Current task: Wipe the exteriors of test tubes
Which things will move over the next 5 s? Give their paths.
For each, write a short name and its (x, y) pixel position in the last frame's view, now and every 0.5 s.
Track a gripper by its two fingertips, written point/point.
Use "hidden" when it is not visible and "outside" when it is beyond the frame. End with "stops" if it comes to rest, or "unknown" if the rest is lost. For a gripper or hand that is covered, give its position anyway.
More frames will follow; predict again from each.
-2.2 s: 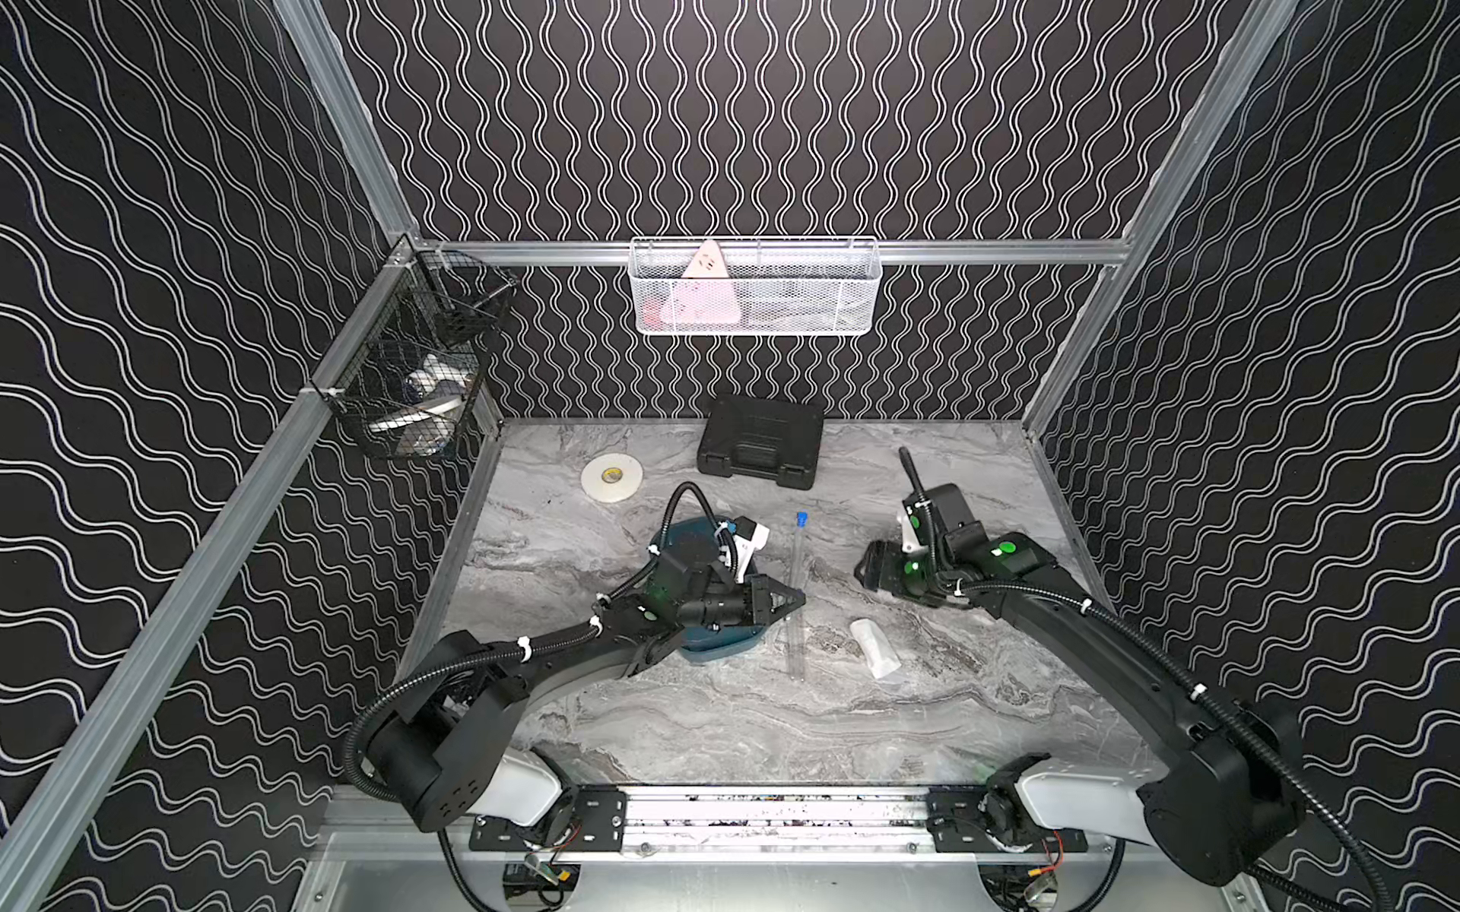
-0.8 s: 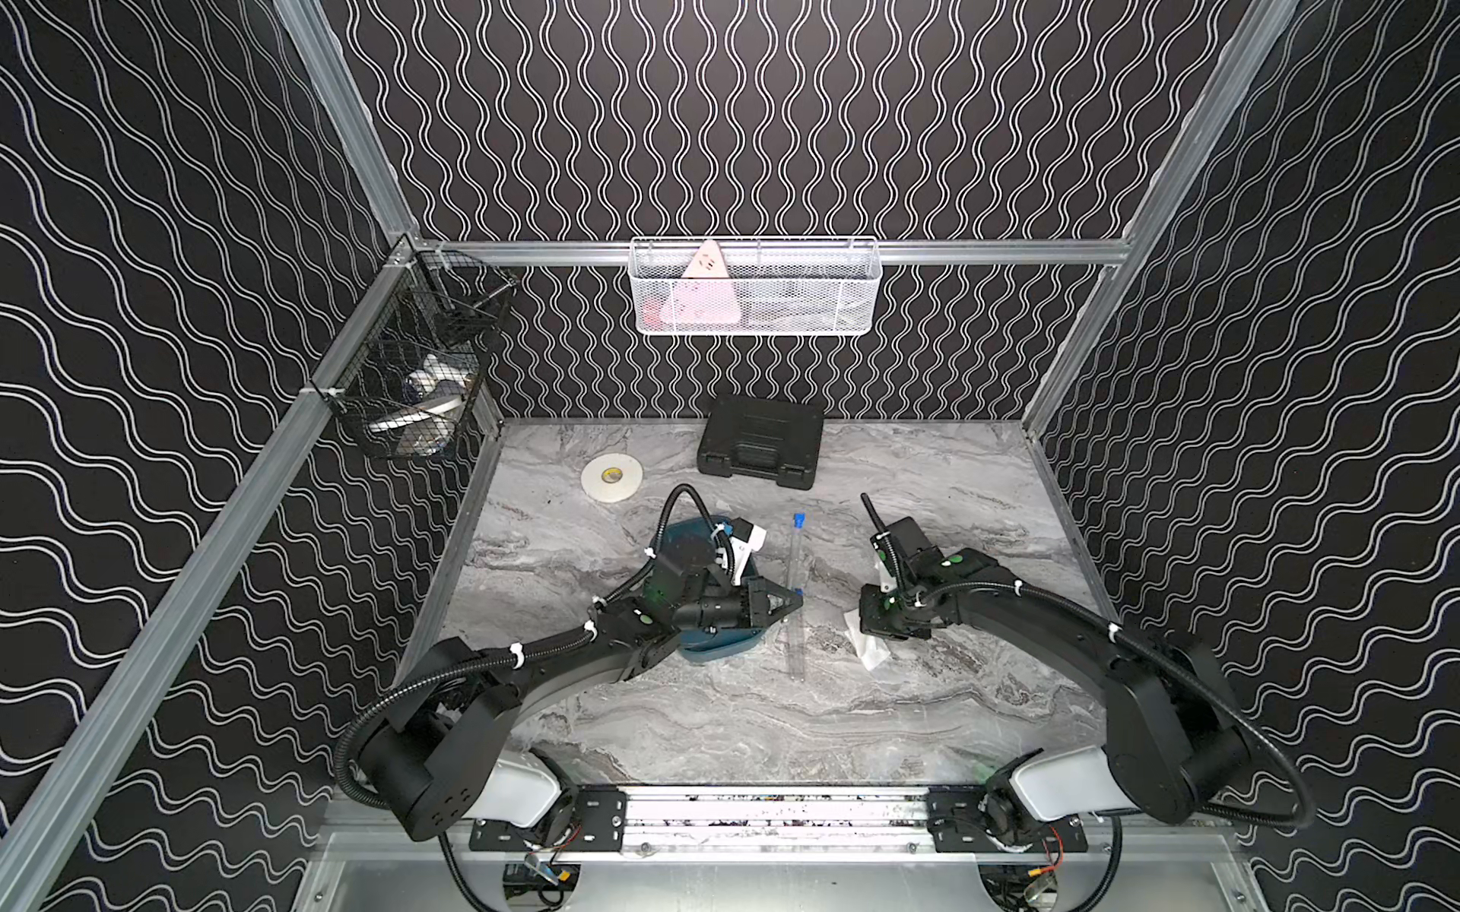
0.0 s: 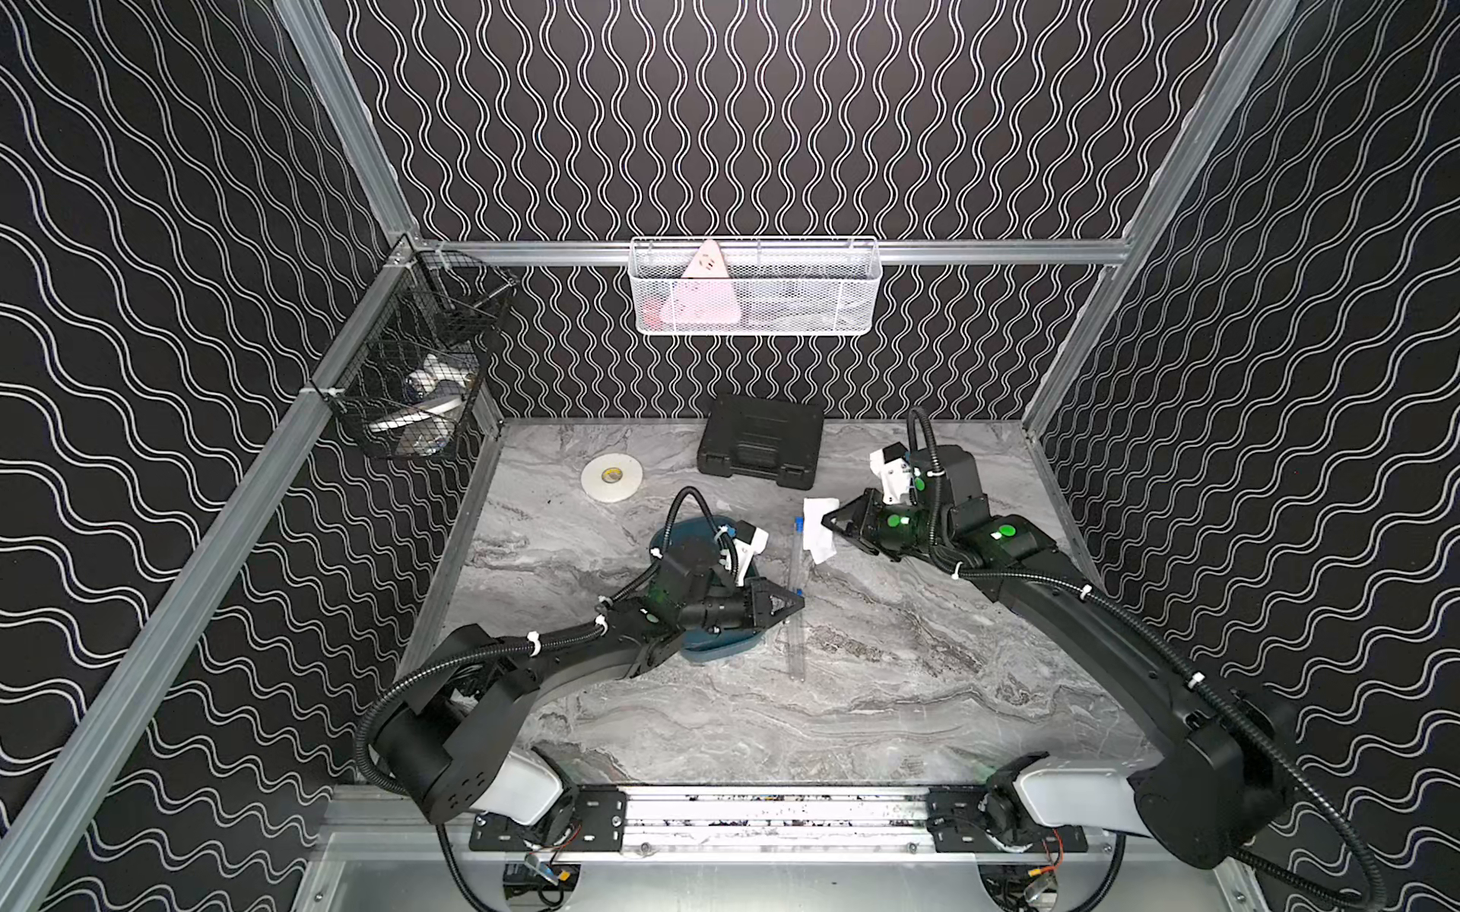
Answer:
white wipe cloth: (819, 529) (794, 543) (796, 556) (794, 545) (790, 552) (793, 544) (787, 567) stops
robot's right gripper: (823, 520)/(826, 522) (793, 544)/(797, 547) (794, 556)/(803, 561) (783, 549)/(791, 554) (772, 565)/(779, 568) (781, 535)/(786, 538) (768, 571)/(774, 574) (766, 565)/(772, 568) (776, 538)/(781, 540) (769, 568)/(774, 570) (764, 566)/(769, 568)

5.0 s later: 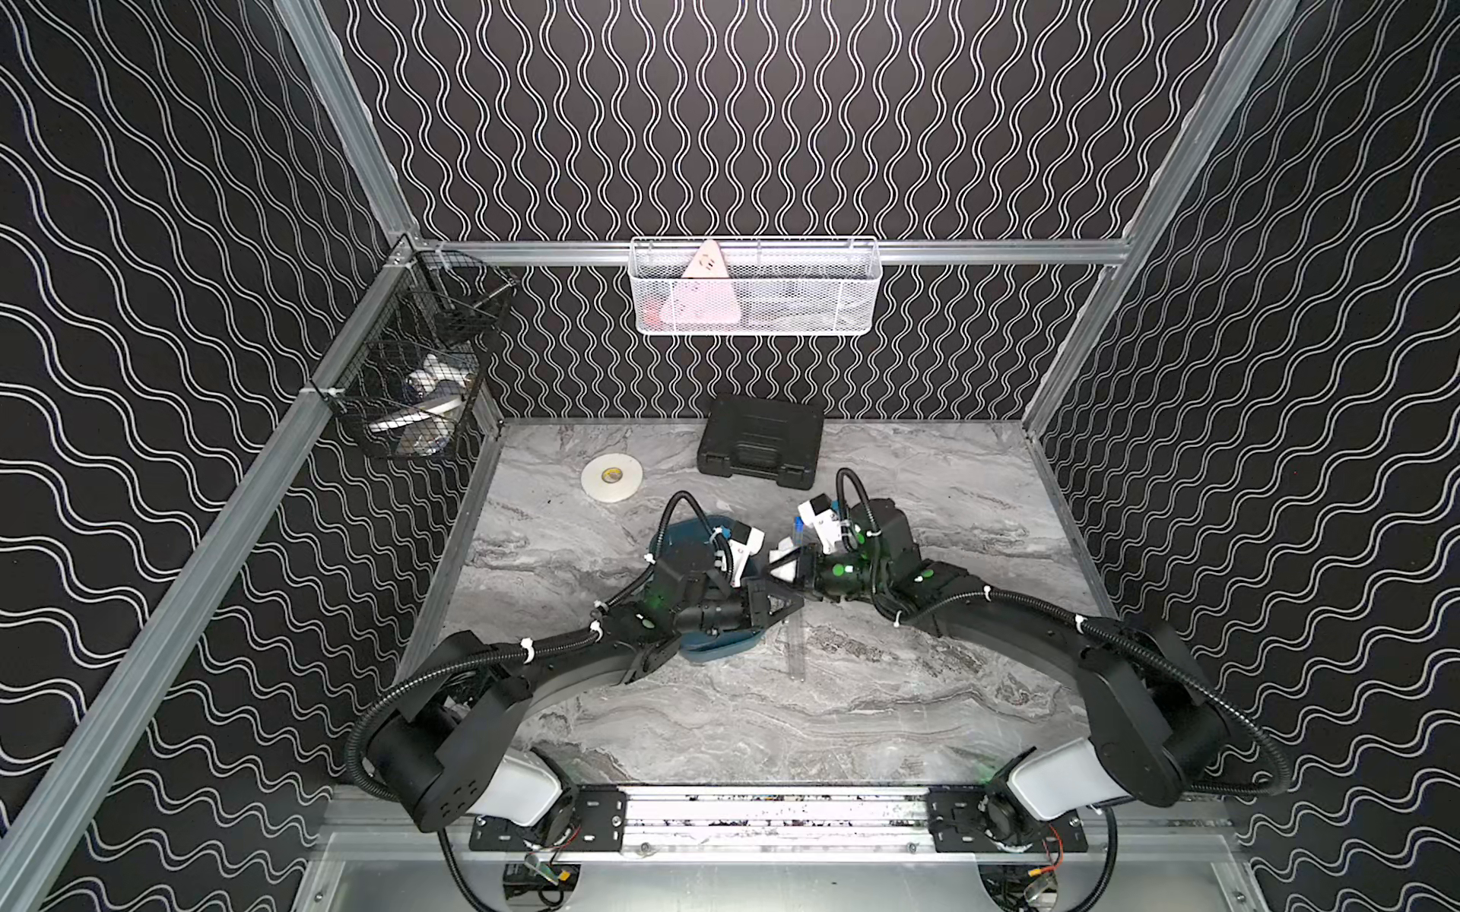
white wipe cloth: (785, 563) (787, 554) (796, 584) (782, 606) (778, 606) (773, 611) (771, 621) (769, 627) (767, 633) (763, 616) (760, 594)
clear test tube with blue cap: (792, 568) (794, 561) (798, 584) (792, 611) (785, 618) (778, 620) (768, 614) (765, 612) stops
robot's left gripper: (798, 601)/(802, 600) (792, 598)/(801, 596) (753, 553)/(770, 549) (774, 549)/(785, 547) (783, 562)/(791, 560) (779, 565)/(783, 563) (767, 561)/(771, 559) (765, 556)/(769, 553) stops
robot's right gripper: (762, 572)/(767, 575) (766, 559)/(771, 561) (776, 590)/(781, 591) (761, 616)/(766, 616) (757, 615)/(762, 615) (754, 617)/(759, 617) (748, 620)/(753, 619) (744, 613)/(749, 613) (746, 638)/(751, 638) (741, 589)/(745, 589) (743, 644)/(747, 644)

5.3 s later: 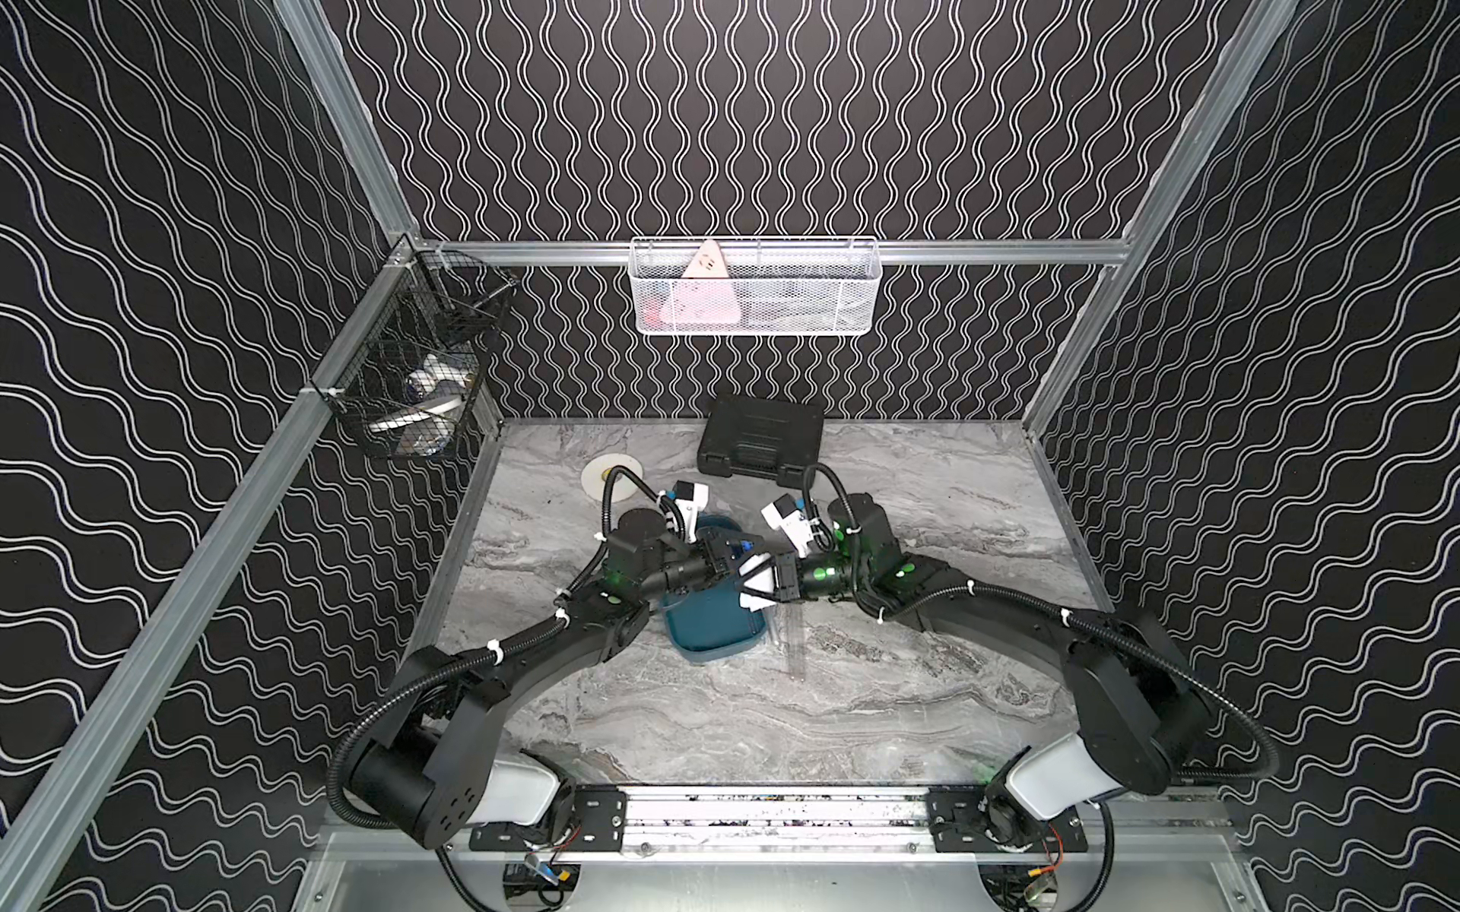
white wipe cloth: (757, 581) (756, 592) (757, 611) (769, 641) (808, 635) (853, 608) (862, 629) stops
clear test tube with blue cap: (757, 602) (756, 602) (754, 602) (742, 581) (727, 568) (723, 586) stops
robot's left gripper: (759, 545)/(762, 543) (756, 551)/(760, 549) (757, 544)/(761, 541) (746, 541)/(750, 538) (719, 521)/(724, 519) (720, 548)/(725, 545) (712, 551)/(723, 545) (700, 529)/(717, 522) (682, 552)/(701, 546) (670, 590)/(689, 584) (671, 603)/(690, 597)
robot's right gripper: (736, 585)/(740, 586) (741, 651)/(745, 651) (732, 586)/(736, 586) (748, 655)/(752, 655) (796, 631)/(800, 631) (833, 612)/(838, 613) (845, 632)/(851, 634) (841, 625)/(872, 637) (841, 602)/(875, 610) (806, 610)/(833, 613) (800, 613)/(823, 615)

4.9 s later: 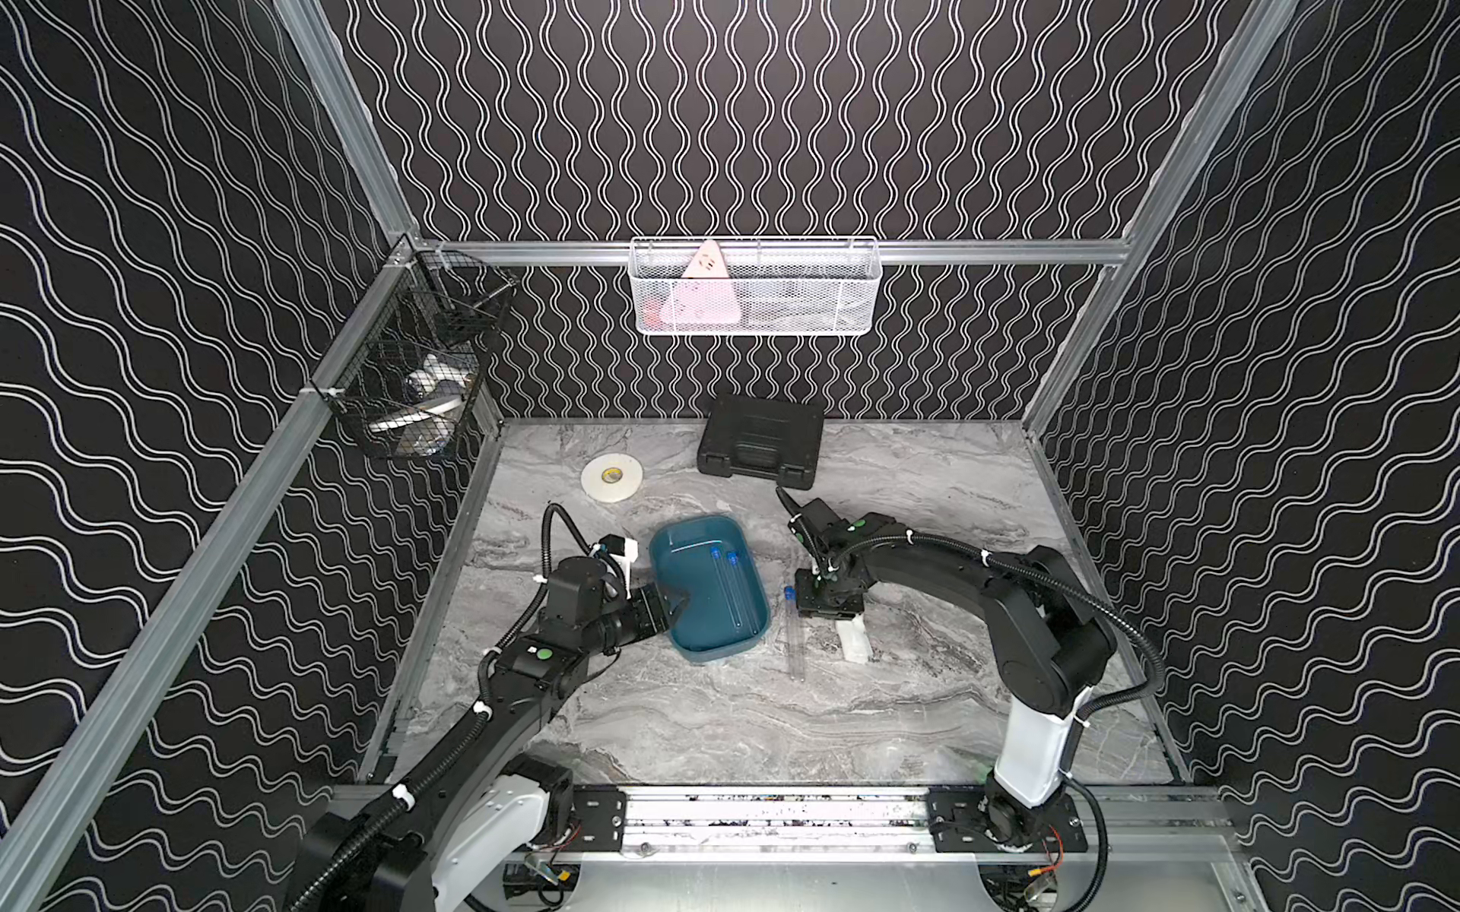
white wipe cloth: (853, 636) (853, 636) (853, 636) (853, 636) (853, 636) (853, 636) (853, 636) (853, 636) (852, 634) (844, 617) (836, 600)
clear test tube with blue cap: (792, 632) (792, 632) (798, 632) (811, 626) (809, 595) (808, 564) (809, 565) (803, 566) (789, 573) stops
robot's left gripper: (671, 603)/(690, 596) (671, 604)/(690, 598) (676, 608)/(695, 601) (684, 604)/(702, 598) (736, 601)/(753, 598) (796, 597)/(810, 597) (814, 601)/(818, 601) (808, 601)/(812, 600) (796, 610)/(800, 609) stops
robot's right gripper: (800, 614)/(824, 616) (796, 609)/(818, 610) (805, 610)/(819, 610) (810, 611)/(817, 611) (810, 550)/(815, 552) (806, 532)/(811, 535) (810, 533)/(815, 535) (809, 528)/(835, 540) (840, 603)/(874, 613) (843, 636)/(862, 640) (848, 628)/(850, 628)

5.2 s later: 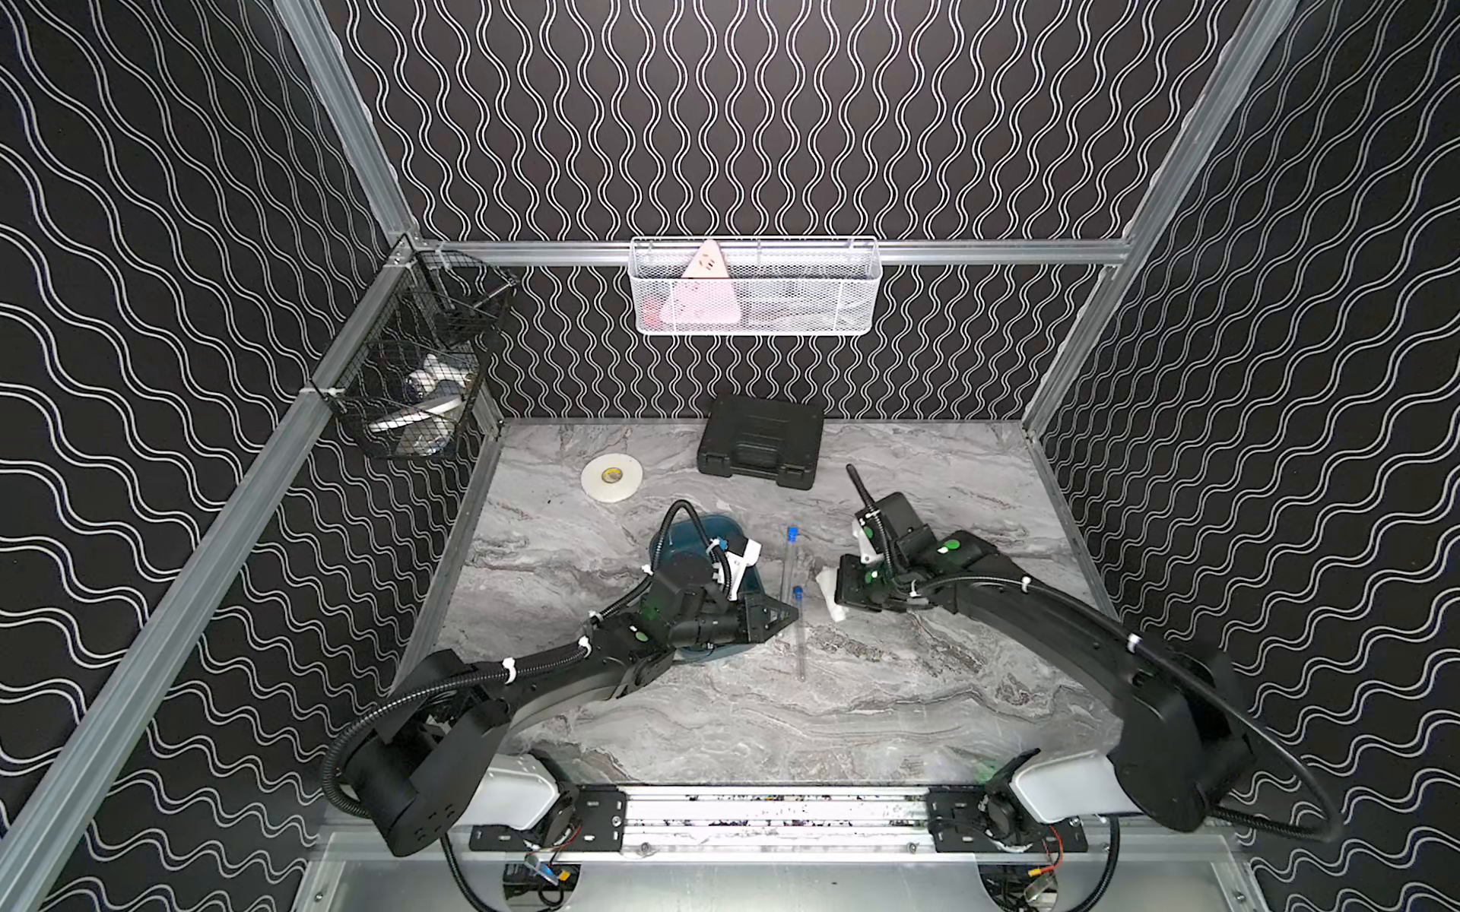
white wipe cloth: (833, 593) (812, 566) (804, 569) (798, 568) (791, 565) (788, 557) (784, 560) (778, 578) (776, 572) (771, 545) (766, 591)
robot's right gripper: (837, 595)/(839, 596) (806, 558)/(808, 559) (806, 575)/(807, 575) (796, 571)/(805, 576) (788, 562)/(794, 565) (775, 596)/(781, 598) (780, 551)/(785, 554) (771, 575)/(776, 578) (767, 578)/(772, 580) (768, 549)/(772, 551) (757, 602)/(762, 604)

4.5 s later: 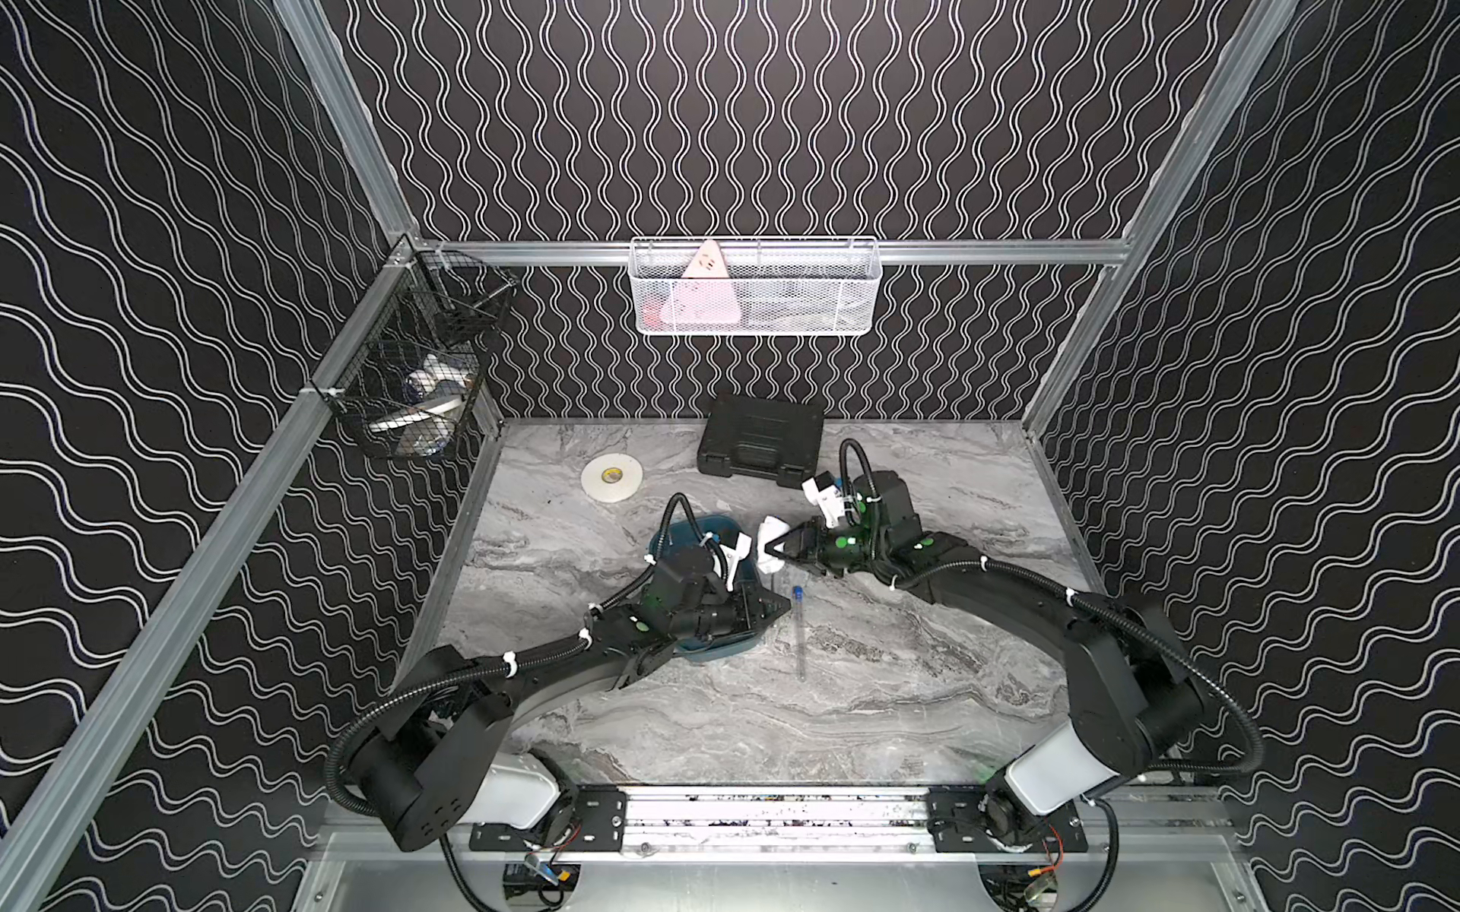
white wipe cloth: (771, 545) (766, 591) (768, 560) (765, 585) (770, 575) (777, 591) (776, 610) (769, 620) (762, 606) (757, 604) (752, 616)
clear test tube with blue cap: (773, 581) (769, 593) (771, 587) (767, 593) (770, 577) (779, 592) (780, 613) (774, 623) (766, 620) (764, 629) (753, 618)
robot's left gripper: (786, 608)/(791, 606) (780, 625)/(784, 624) (782, 606)/(787, 605) (778, 627)/(783, 626) (773, 612)/(785, 610) (754, 581)/(769, 579) (762, 566)/(777, 564) stops
robot's right gripper: (768, 549)/(772, 551) (757, 602)/(762, 604) (762, 551)/(766, 554) (756, 605)/(760, 607) (759, 579)/(763, 581) (775, 590)/(779, 591) (771, 616)/(776, 617) (763, 626)/(768, 626) (756, 609)/(761, 610) (750, 606)/(754, 606) (745, 629)/(750, 630)

